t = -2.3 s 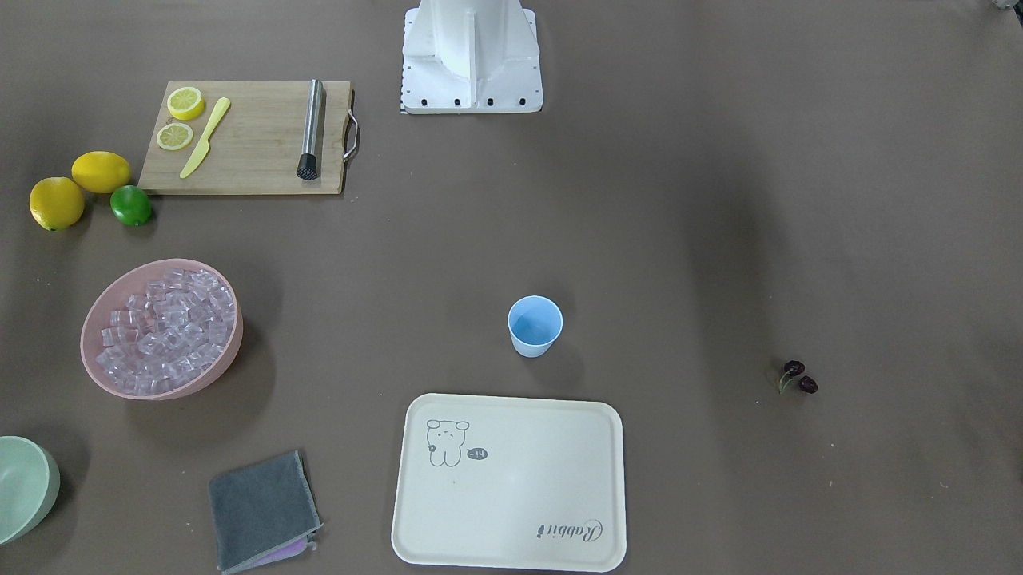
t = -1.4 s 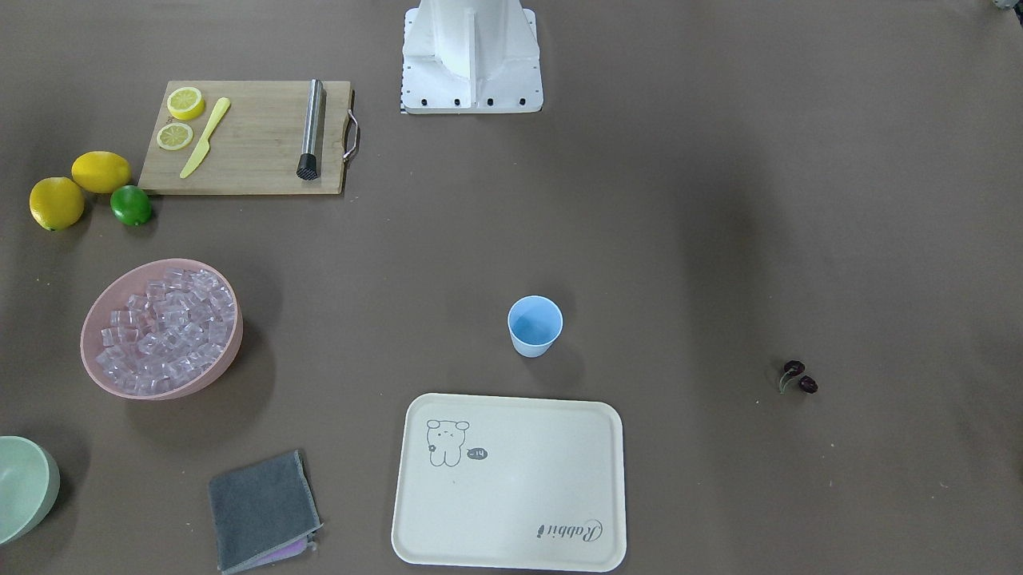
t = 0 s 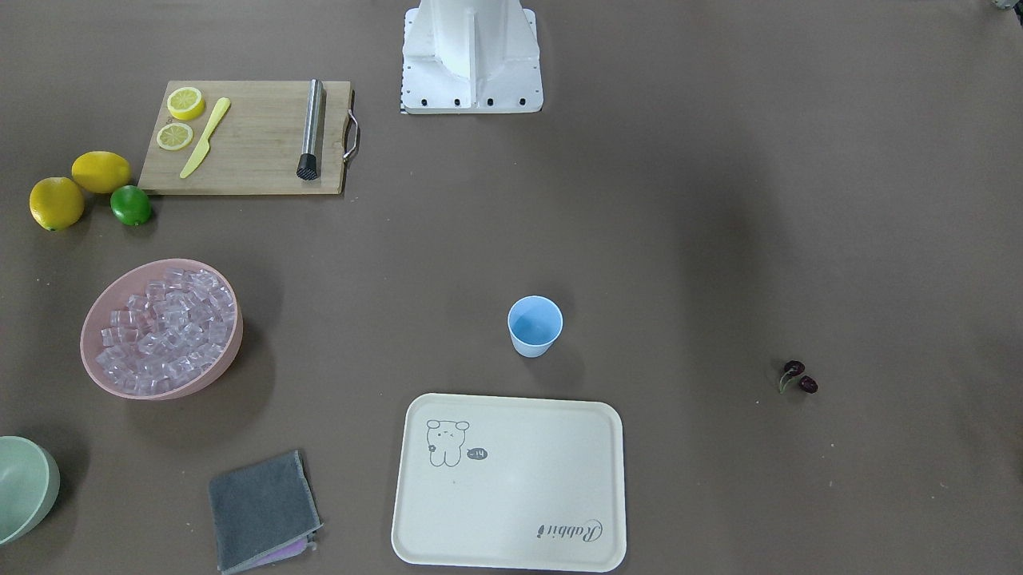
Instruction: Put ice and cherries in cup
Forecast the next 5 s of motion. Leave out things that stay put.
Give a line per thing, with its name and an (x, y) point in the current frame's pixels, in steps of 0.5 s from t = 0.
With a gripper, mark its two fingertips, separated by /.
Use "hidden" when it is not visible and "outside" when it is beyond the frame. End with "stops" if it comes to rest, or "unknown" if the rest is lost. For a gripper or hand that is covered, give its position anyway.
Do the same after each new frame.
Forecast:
black gripper: outside outside (91, 335)/(173, 316) (102, 344)/(182, 325) (116, 355)/(196, 337) (131, 366)/(209, 348) (139, 369)/(204, 354) (146, 370)/(191, 359) (142, 364)/(174, 359) (138, 358)/(157, 359) (132, 355)/(167, 352)

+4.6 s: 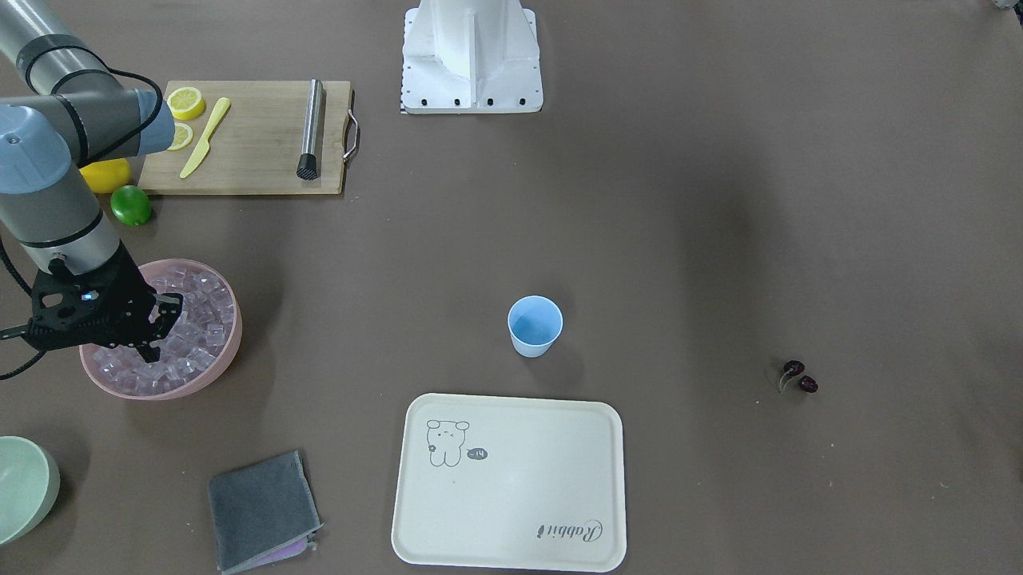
clear ice cube: hidden hidden hidden (167, 326) (172, 325) (176, 324) (180, 323) (169, 327) (166, 333) (216, 330) (330, 315)
black gripper: (137, 358)/(155, 359) (131, 354)/(169, 351) (124, 351)/(183, 343) (121, 347)/(195, 335) (137, 342)/(197, 334) (152, 336)/(199, 332) (168, 331)/(201, 331) (156, 336)/(187, 334) (153, 345)/(185, 340) (203, 344)/(237, 337) (315, 331)/(350, 323)

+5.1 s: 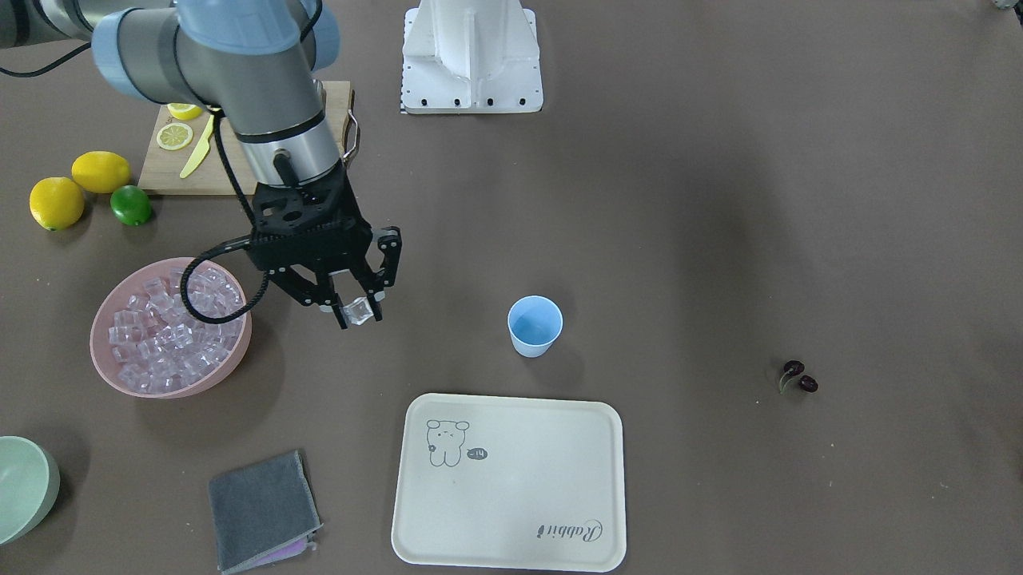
clear ice cube: (358, 311) (434, 294) (491, 305) hidden hidden hidden hidden hidden hidden hidden hidden
black gripper: (344, 327)/(379, 319) (421, 312)/(454, 302) (479, 324)/(510, 312) (501, 329)/(534, 315) (509, 331)/(546, 316) (517, 334)/(558, 316) (503, 331)/(564, 303) (374, 325)/(447, 299) (204, 317)/(285, 300) (139, 315)/(221, 304) (121, 323)/(201, 317)

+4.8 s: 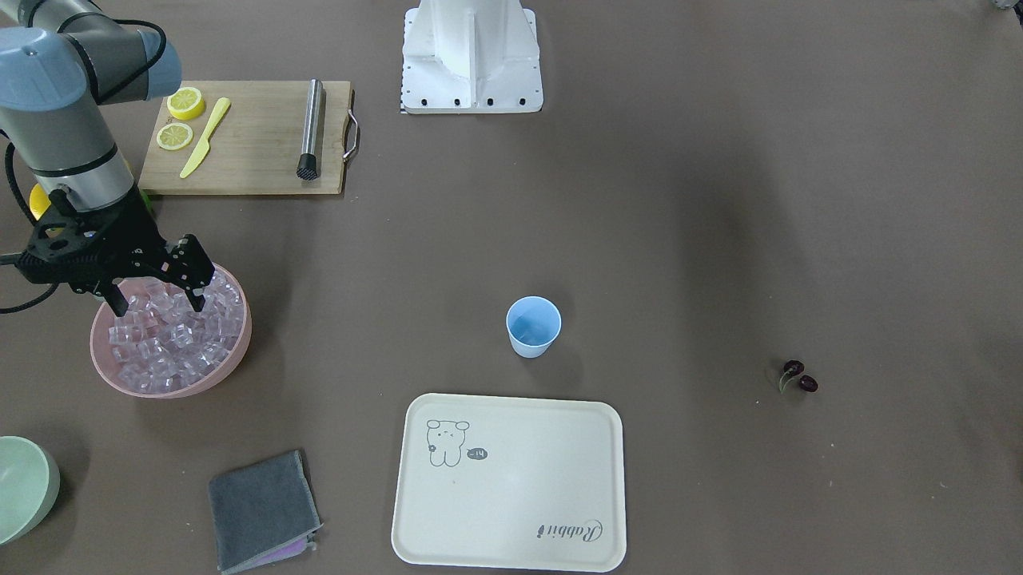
clear ice cube: (181, 337) (181, 337) (181, 337) (181, 337) (179, 337) (173, 338) (166, 338) (211, 344) (332, 332) (449, 323) (514, 330)
black gripper: (120, 315)/(200, 308) (124, 341)/(203, 337) (130, 356)/(206, 354) (144, 344)/(211, 341) (153, 335)/(210, 332) (153, 335)/(196, 333) (153, 335)/(181, 334) (200, 342)/(225, 338) (319, 332)/(345, 326) (435, 324)/(459, 316) (501, 332)/(523, 324)

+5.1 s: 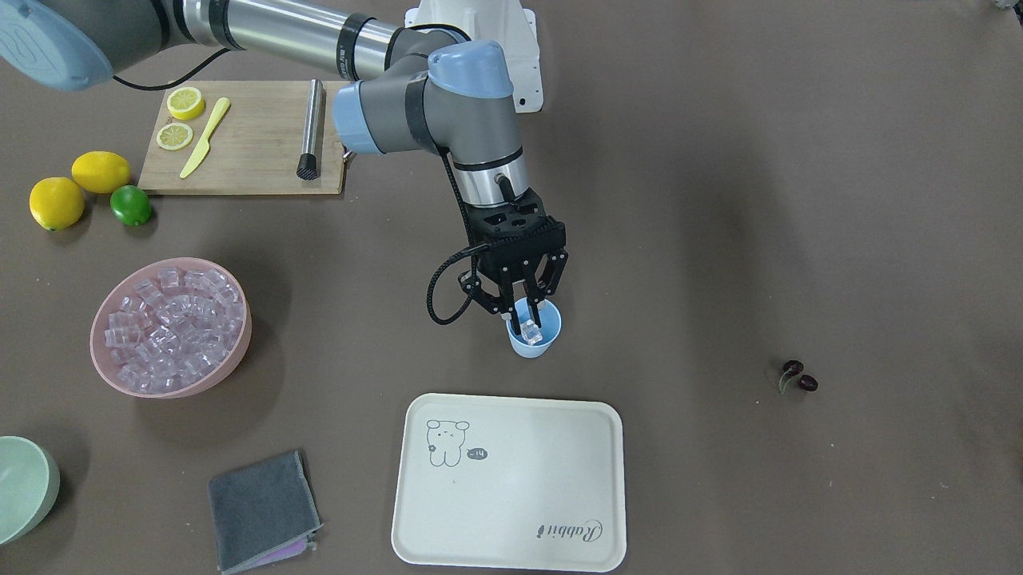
black gripper: (518, 334)/(539, 326) (513, 330)/(549, 316) (508, 327)/(560, 306) (432, 334)/(497, 309) (325, 344)/(398, 320) (240, 342)/(313, 326) (184, 324)/(251, 323) (140, 310)/(201, 321) (152, 308)/(207, 318) (164, 306)/(213, 315) (172, 307)/(217, 314)

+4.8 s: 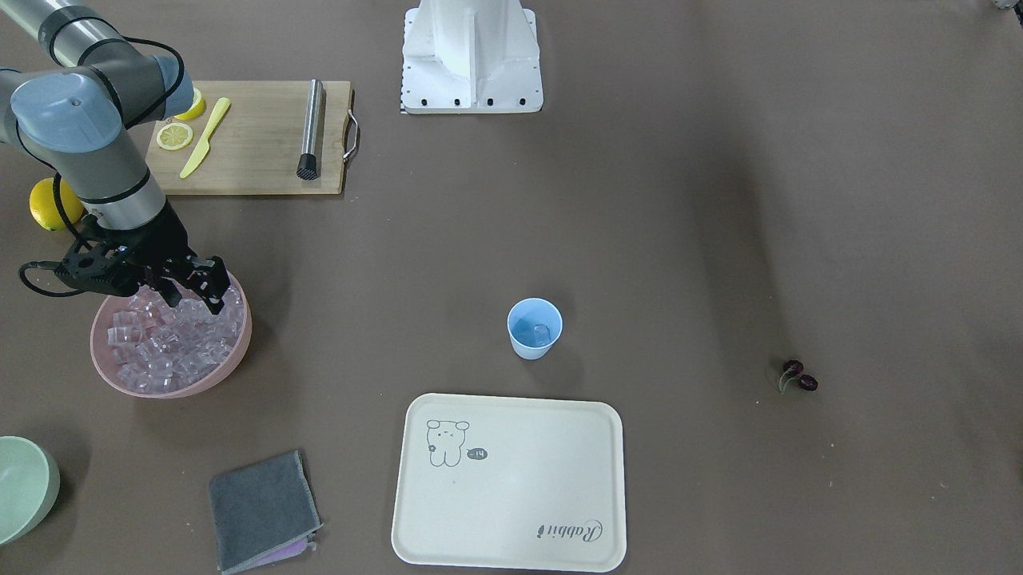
clear ice cube: (174, 313) (175, 314) (175, 315) (176, 316) (176, 316) (176, 316) (178, 316) (185, 324) (192, 335) (264, 327) (411, 299)
clear ice cube: (195, 307) (194, 309) (193, 312) (192, 314) (192, 315) (192, 315) (192, 316) (199, 323) (209, 333) (281, 327) (428, 300)
black gripper: (173, 305)/(217, 313) (170, 310)/(215, 317) (168, 314)/(213, 321) (165, 319)/(211, 325) (163, 318)/(210, 325) (162, 316)/(210, 324) (169, 319)/(206, 323) (176, 331)/(211, 332) (182, 346)/(220, 345) (252, 343)/(293, 338) (399, 318)/(442, 309)

